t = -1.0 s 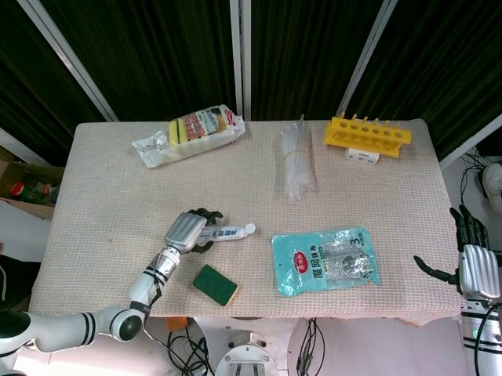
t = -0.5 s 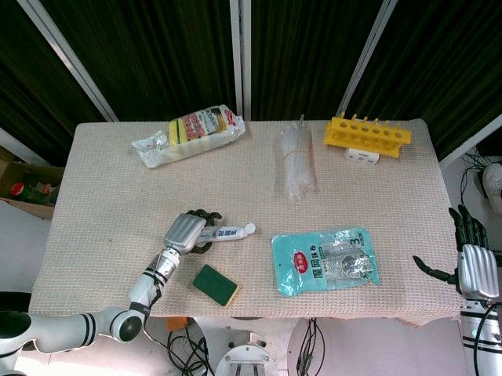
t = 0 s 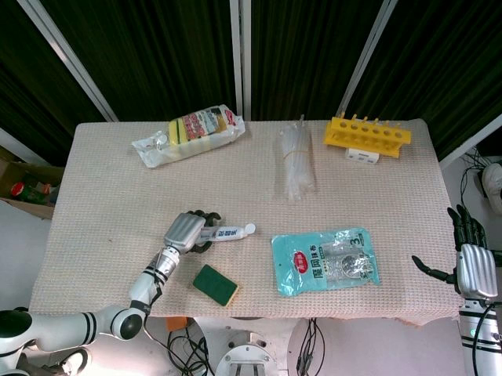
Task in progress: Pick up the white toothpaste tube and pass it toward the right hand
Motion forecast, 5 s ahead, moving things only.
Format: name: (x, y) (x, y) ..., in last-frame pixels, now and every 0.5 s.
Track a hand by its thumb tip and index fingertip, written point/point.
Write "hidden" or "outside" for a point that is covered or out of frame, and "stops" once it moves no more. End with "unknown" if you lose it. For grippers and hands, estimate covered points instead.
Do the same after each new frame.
white toothpaste tube: (220, 233) (220, 233) (220, 230) (226, 226) (238, 220) (256, 222) (262, 207) (259, 201) (259, 198) stops
left hand: (211, 242)/(220, 219) (212, 240)/(217, 226) (212, 238)/(214, 225) (217, 234)/(219, 222) (228, 227)/(227, 217) (246, 229)/(244, 220) (254, 214)/(252, 205) (255, 209)/(252, 200) (253, 206)/(249, 197) stops
right hand: (412, 256)/(448, 208) (413, 257)/(449, 209) (412, 258)/(445, 210) (409, 258)/(442, 209) (400, 250)/(432, 198) (343, 232)/(364, 170) (270, 208)/(275, 146) (256, 193)/(257, 138) (264, 188)/(266, 138) (268, 187)/(269, 141) (272, 190)/(271, 145)

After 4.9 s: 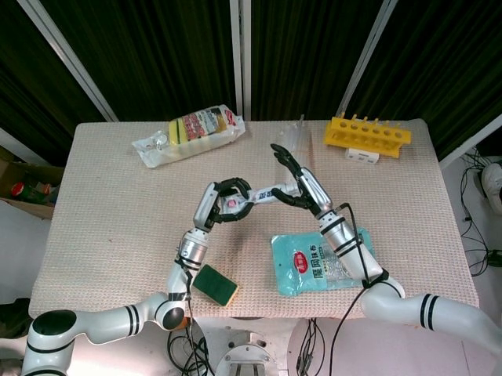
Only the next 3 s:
white toothpaste tube: (258, 197) (258, 197) (256, 199) (249, 198) (224, 191) (224, 213) (232, 205)
left hand: (252, 204)/(247, 197) (252, 205)/(248, 198) (257, 204)/(244, 204) (254, 202)/(235, 206) (228, 196)/(210, 200) (223, 226)/(220, 204) (178, 227)/(166, 175)
right hand: (272, 190)/(271, 145) (272, 189)/(270, 144) (270, 188)/(267, 143) (283, 182)/(280, 137) (356, 159)/(358, 110) (387, 175)/(397, 121) (380, 227)/(408, 175)

